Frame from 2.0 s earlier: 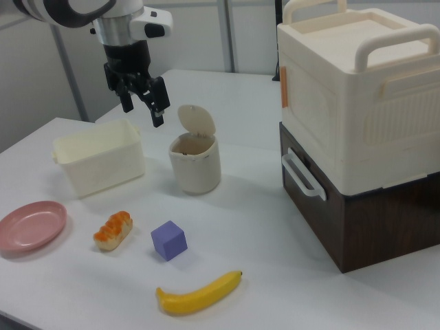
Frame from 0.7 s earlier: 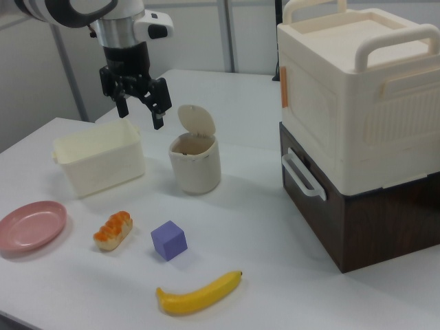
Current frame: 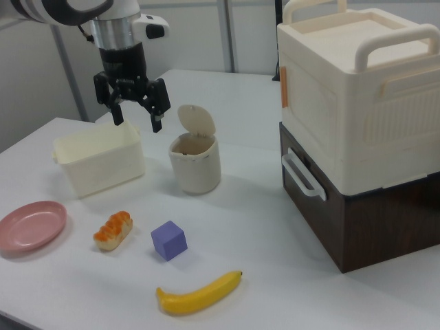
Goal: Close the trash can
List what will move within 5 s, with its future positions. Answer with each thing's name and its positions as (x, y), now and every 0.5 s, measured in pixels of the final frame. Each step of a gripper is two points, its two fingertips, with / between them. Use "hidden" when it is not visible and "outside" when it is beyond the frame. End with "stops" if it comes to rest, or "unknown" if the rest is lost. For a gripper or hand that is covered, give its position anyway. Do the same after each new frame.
gripper: (157, 130)/(122, 124) (157, 128)/(122, 122) (156, 132)/(117, 129) (162, 116)/(135, 113) (164, 111)/(163, 111) (181, 107)/(181, 107) (193, 86)/(193, 86) (191, 85)/(191, 85) (190, 97)/(189, 97) (194, 111)/(194, 110) (196, 120)/(196, 120)

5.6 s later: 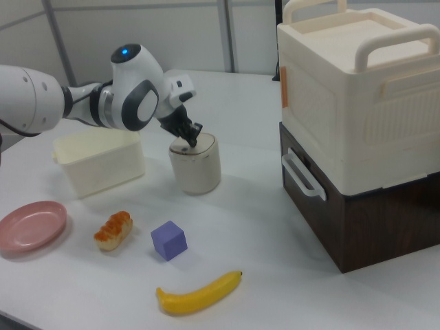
small beige trash can: (195, 164) (193, 165) (192, 161) (192, 153) (192, 152) (192, 149) (193, 149) (194, 151) (195, 151) (195, 152) (195, 157)
gripper: (195, 144)/(195, 144) (194, 149)/(194, 148) (188, 131)/(188, 131) (186, 134)/(185, 134) (184, 111)/(184, 111) (191, 104)/(191, 104) (192, 110)/(192, 110) (192, 96)/(192, 96) (186, 102)/(186, 102) (192, 106)/(192, 106) (203, 123)/(203, 123)

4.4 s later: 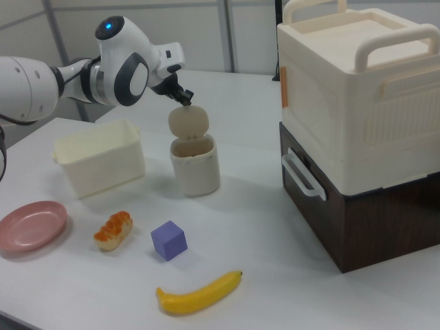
small beige trash can: (195, 151) (195, 156) (195, 161) (195, 165) stops
gripper: (189, 105)/(189, 105) (201, 120)/(201, 120) (203, 130)/(203, 130) (200, 147)/(200, 147) (197, 149)/(197, 149) (196, 150)/(196, 150) (196, 150)/(196, 150) (196, 149)/(196, 149) (196, 149)/(196, 149) (195, 147)/(194, 147) (192, 131)/(191, 131)

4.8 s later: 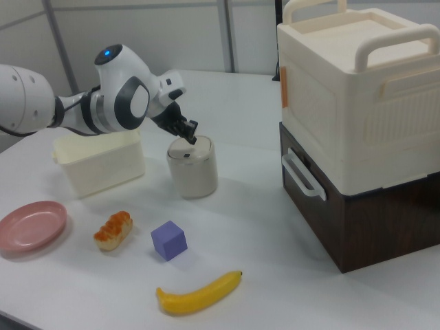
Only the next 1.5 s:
gripper: (195, 141)/(194, 141) (166, 116)/(166, 116) (137, 117)/(127, 113) (153, 121)/(125, 109)

